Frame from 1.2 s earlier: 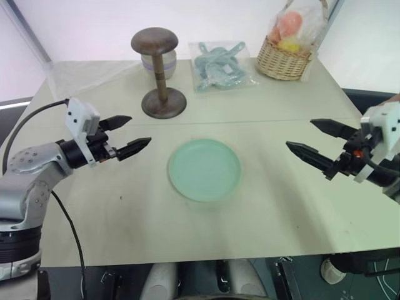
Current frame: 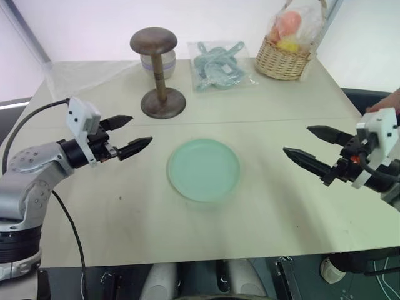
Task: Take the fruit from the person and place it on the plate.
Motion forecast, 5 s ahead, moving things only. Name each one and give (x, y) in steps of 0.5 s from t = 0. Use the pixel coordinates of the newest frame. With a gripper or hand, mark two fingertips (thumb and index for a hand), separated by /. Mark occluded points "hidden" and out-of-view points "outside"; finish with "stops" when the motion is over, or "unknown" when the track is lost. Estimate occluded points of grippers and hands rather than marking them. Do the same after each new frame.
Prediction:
red-orange apple: hidden hidden (234, 64) (234, 68) (235, 70) (235, 71) (236, 72) (238, 78) (240, 78) (238, 89) (228, 121)
left gripper: (133, 118)/(152, 138) (135, 116)/(154, 136) (138, 113)/(157, 134) (139, 109)/(158, 130) (138, 108)/(159, 128) (137, 107)/(158, 128) (135, 106)/(157, 128) (135, 105)/(156, 127) (134, 106)/(156, 127) (135, 106)/(156, 127) (140, 108)/(160, 130)
right gripper: (307, 127)/(283, 148) (314, 120)/(287, 138) (323, 110)/(292, 124) (286, 88)/(269, 88) (254, 78)/(246, 73) (243, 80)/(234, 75) (237, 79)/(228, 75) (239, 78)/(232, 71) (238, 78)/(232, 70) (240, 85)/(227, 86) (234, 110)/(216, 125)
human hand: (383, 121)/(366, 114) (335, 100)/(306, 100) (268, 72)/(232, 82) (254, 69)/(217, 81) (255, 69)/(218, 83) (255, 70)/(218, 85) (256, 71)/(218, 88) (259, 76)/(222, 93) (260, 75)/(224, 93) (314, 82)/(293, 89) (372, 106)/(364, 103)

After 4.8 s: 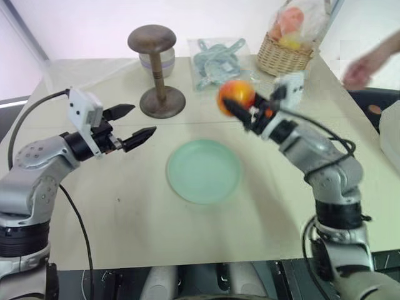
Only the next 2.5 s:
red-orange apple: (236, 97) (217, 155) (208, 165) (207, 166) stops
left gripper: (135, 106)/(156, 127) (148, 111)/(166, 135) (136, 136)/(146, 164) (136, 140)/(144, 169) (136, 143)/(142, 174) (136, 146)/(141, 177)
right gripper: (242, 89)/(223, 99) (221, 140)/(206, 164) (209, 151)/(196, 174) (216, 143)/(202, 166) (223, 136)/(207, 158) (240, 127)/(224, 151)
human hand: (354, 88)/(344, 86) (398, 134)/(392, 129) outside outside outside outside

